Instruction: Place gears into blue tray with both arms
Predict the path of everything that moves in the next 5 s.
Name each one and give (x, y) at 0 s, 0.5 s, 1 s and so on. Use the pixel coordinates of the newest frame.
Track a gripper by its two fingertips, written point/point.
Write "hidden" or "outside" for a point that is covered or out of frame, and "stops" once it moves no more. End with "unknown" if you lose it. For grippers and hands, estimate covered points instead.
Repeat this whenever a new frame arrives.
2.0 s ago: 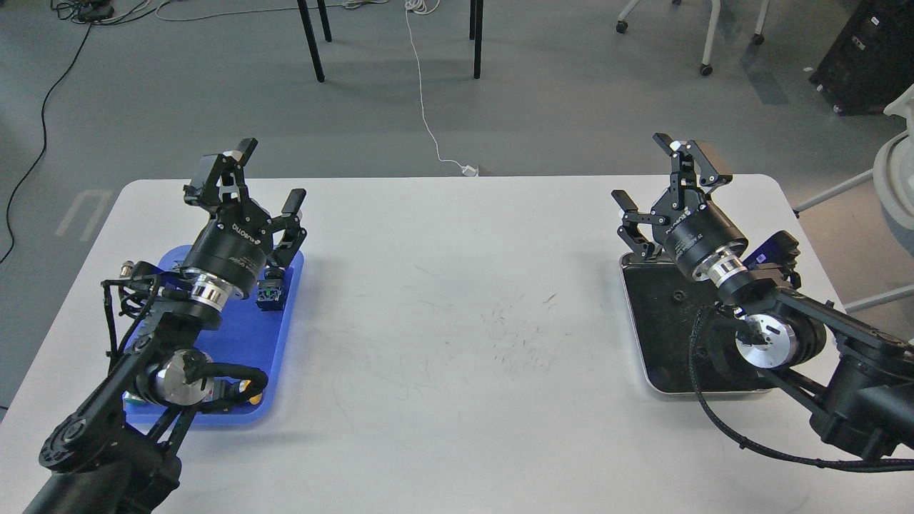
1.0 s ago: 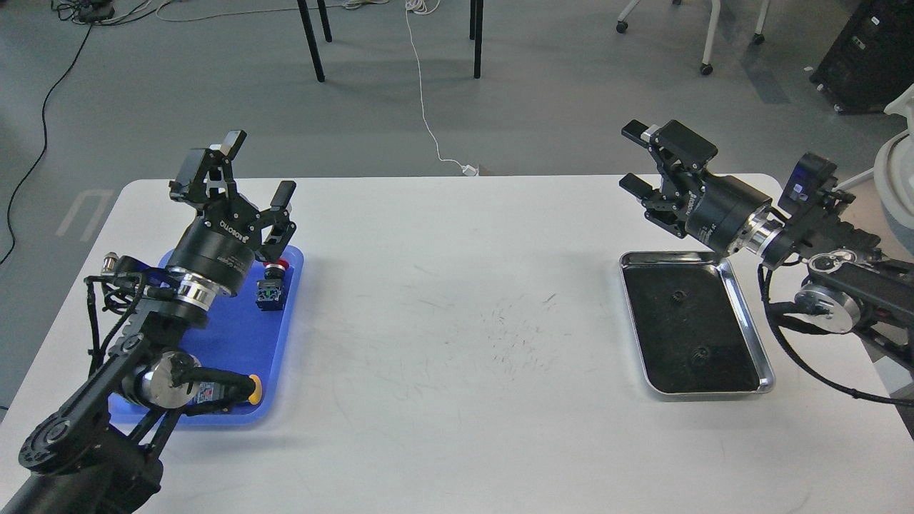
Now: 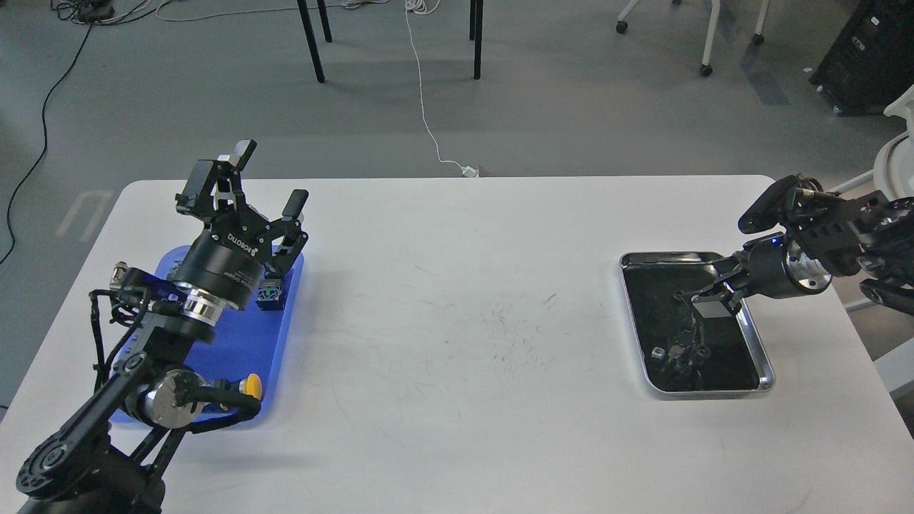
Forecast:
small black gear: (680, 296) (680, 296) (680, 296) (680, 296) (653, 290) (527, 298) (468, 331) (471, 338) stops
robot's left gripper: (248, 145)/(300, 190) (247, 145)/(298, 190) (248, 146)/(299, 191) (249, 147)/(300, 192) (248, 147)/(299, 192) (246, 145)/(297, 190) (243, 147)/(294, 192) (243, 150)/(292, 195) (322, 148)/(339, 188) (493, 315)/(465, 272) (485, 360)/(469, 314)
robot's right gripper: (689, 298)/(712, 273) (666, 301)/(691, 279) (672, 305)/(693, 286) (671, 300)/(679, 293) (661, 274)/(667, 267) (520, 275)/(526, 267) (467, 340)/(473, 330) (450, 347)/(477, 307) (537, 174)/(561, 198) (709, 148)/(664, 194) (739, 162)/(687, 208)

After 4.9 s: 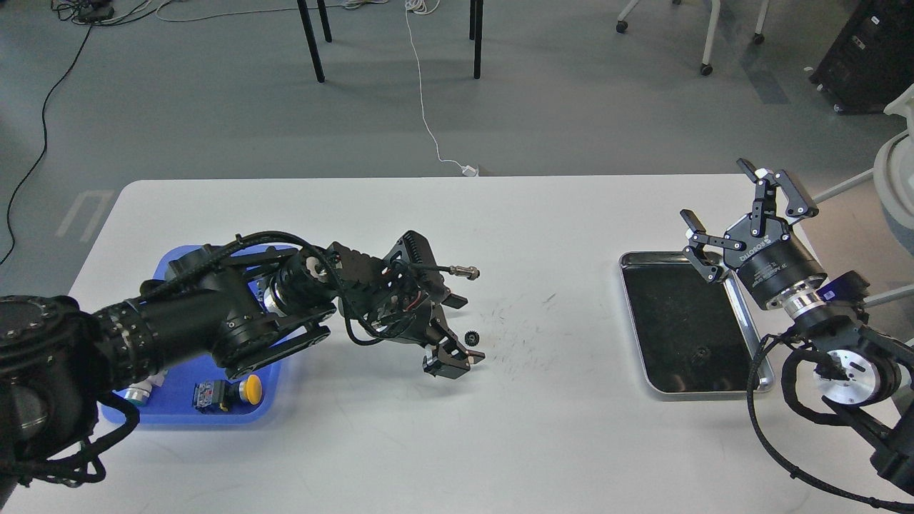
small black gear: (471, 338) (471, 338) (460, 308) (440, 276) (304, 293) (226, 323) (214, 343) (206, 354) (202, 360) stops
robot's left gripper: (480, 355)/(463, 308) (488, 354)/(479, 329) (470, 348)/(468, 341) (455, 277)/(452, 269) (255, 298)/(249, 291) (239, 326)/(232, 319) (223, 344)/(214, 335) (222, 365)/(200, 343) (263, 216)/(226, 207) (242, 79)/(269, 133) (242, 99)/(274, 152)
robot's right gripper: (740, 162)/(687, 208) (736, 166)/(685, 212) (733, 166)/(681, 212) (725, 161)/(674, 208) (715, 150)/(664, 197) (718, 142)/(667, 189) (716, 144)/(665, 191) (716, 142)/(665, 189) (710, 133)/(663, 183) (600, 254)/(634, 254) (710, 341)/(737, 299)

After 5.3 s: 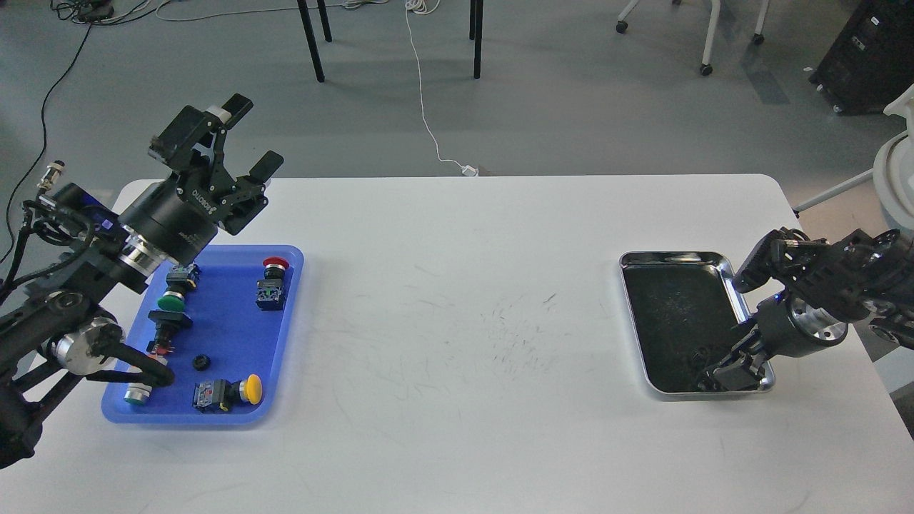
small black gear: (703, 351) (703, 351) (703, 351) (641, 352) (557, 353) (473, 354) (467, 350) stops
robot's left gripper: (242, 102)/(274, 154) (243, 102)/(275, 155) (239, 100)/(273, 153) (238, 99)/(272, 151) (236, 104)/(269, 156) (233, 107)/(266, 159) (229, 107)/(261, 160) (334, 188)/(322, 209) (463, 360)/(440, 317) (469, 367)/(454, 333) (469, 352)/(466, 346)
robot's right gripper: (712, 372)/(735, 338) (695, 367)/(714, 337) (699, 359)/(706, 349) (666, 318)/(671, 308) (500, 318)/(506, 308) (470, 364)/(476, 350) (466, 339)/(494, 301) (565, 189)/(580, 223) (693, 177)/(661, 226) (704, 179)/(672, 228) (704, 180)/(672, 229)

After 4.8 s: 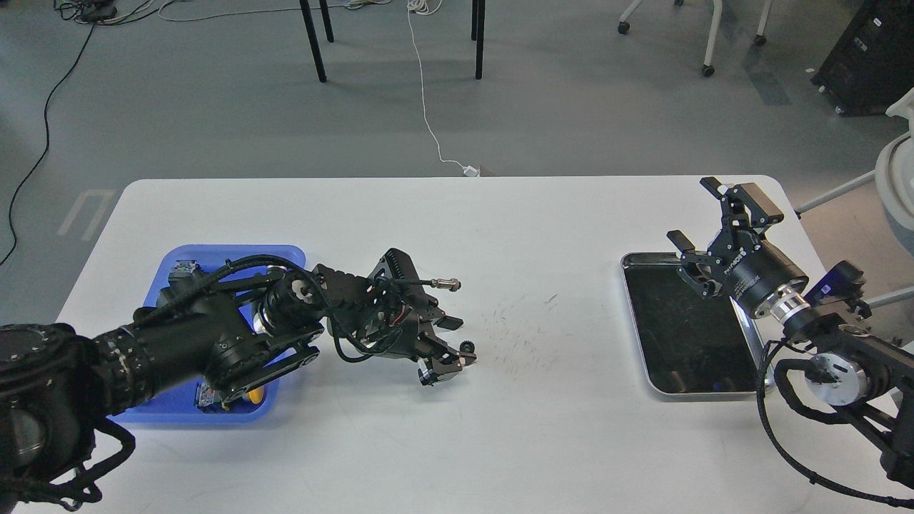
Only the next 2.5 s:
small black gear: (466, 348) (468, 336) (314, 261) (222, 325) stops
robot's left gripper: (468, 355)/(464, 345) (476, 345)/(474, 340) (311, 265)/(307, 259) (230, 327)/(224, 320) (235, 332)/(222, 321) (257, 262)/(221, 243)
robot's right gripper: (704, 180)/(672, 228) (703, 180)/(672, 229) (692, 182)/(661, 230) (682, 185)/(651, 233) (676, 184)/(645, 233) (675, 170)/(643, 219)

